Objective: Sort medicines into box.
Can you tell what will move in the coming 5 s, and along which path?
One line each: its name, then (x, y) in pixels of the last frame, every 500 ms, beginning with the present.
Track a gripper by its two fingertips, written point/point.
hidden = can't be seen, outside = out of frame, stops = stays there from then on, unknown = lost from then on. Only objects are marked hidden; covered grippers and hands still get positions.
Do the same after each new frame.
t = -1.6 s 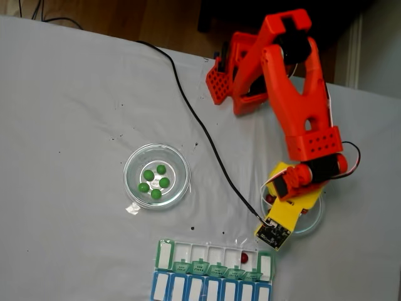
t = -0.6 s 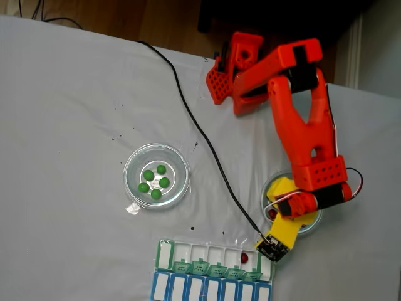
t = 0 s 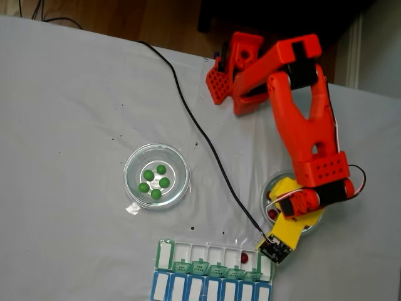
red pill: (273, 214) (273, 214) (273, 214) (273, 214) hidden hidden hidden hidden hidden hidden (290, 204)
robot gripper: (282, 199)/(286, 211) (281, 202)/(285, 215) (280, 204)/(283, 217) (276, 204)/(280, 217) (273, 205)/(277, 217) (274, 206)/(277, 217) (274, 206)/(278, 216) (275, 206)/(279, 215) (275, 204)/(279, 212) (274, 202)/(278, 210) (286, 200)/(289, 209)

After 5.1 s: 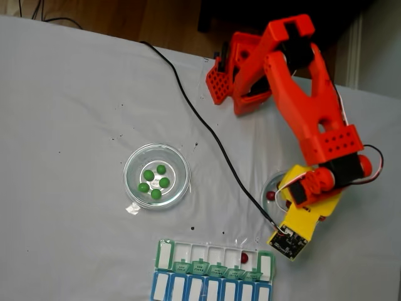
robot gripper: (289, 200)/(292, 209) (271, 218)/(271, 227) (246, 227)/(245, 236) (231, 236)/(229, 246) (227, 243)/(225, 253) (227, 247)/(225, 256) (228, 248)/(226, 257) (229, 248)/(227, 258) (229, 248)/(227, 260) (231, 244)/(229, 257) (251, 225)/(251, 238)

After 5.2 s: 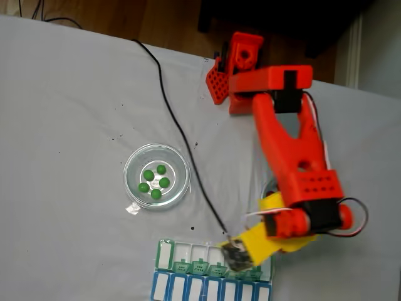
red pill: (271, 196) (271, 196) (271, 196) (271, 196) (271, 196) (271, 196) (271, 196) (271, 199) (271, 204) (271, 208) hidden
robot gripper: (264, 214)/(264, 227) (284, 196)/(286, 208) (283, 193)/(286, 205) (283, 193)/(286, 205) (282, 193)/(284, 205) (280, 192)/(282, 204) (278, 191)/(280, 203) (276, 191)/(278, 204) (275, 193)/(278, 206) (274, 195)/(277, 208) (272, 201)/(274, 214)

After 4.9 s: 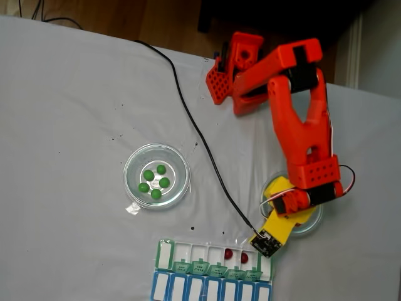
red pill: hidden hidden hidden hidden hidden (275, 198) hidden (259, 235) (219, 251) (214, 263) hidden
robot gripper: (273, 200)/(275, 213) (271, 205)/(273, 217) (272, 207)/(275, 217) (273, 208)/(276, 216) (273, 208)/(276, 216) (274, 197)/(277, 205) (271, 203)/(272, 212) (259, 230)/(261, 240) (220, 246)/(219, 256) (214, 257)/(213, 267) (215, 251)/(214, 260)

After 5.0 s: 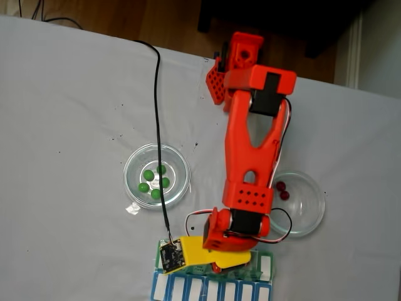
robot gripper: (215, 251)/(214, 260) (218, 249)/(217, 263) (233, 240)/(232, 253) (266, 216)/(266, 229) (290, 195)/(291, 208) (284, 186)/(286, 200) (285, 185)/(286, 198) (285, 187)/(287, 200) (286, 188)/(288, 201) stops

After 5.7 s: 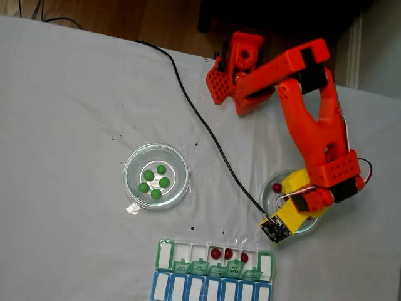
red pill: (288, 198) hidden hidden hidden (242, 240) (203, 248) hidden hidden hidden hidden hidden
robot gripper: (287, 193)/(289, 202) (288, 193)/(290, 202) (289, 193)/(290, 202) (279, 211)/(280, 221) (243, 235)/(243, 245) (202, 243)/(200, 253) (198, 244)/(195, 254) (194, 245)/(190, 255) (195, 248)/(192, 258) stops

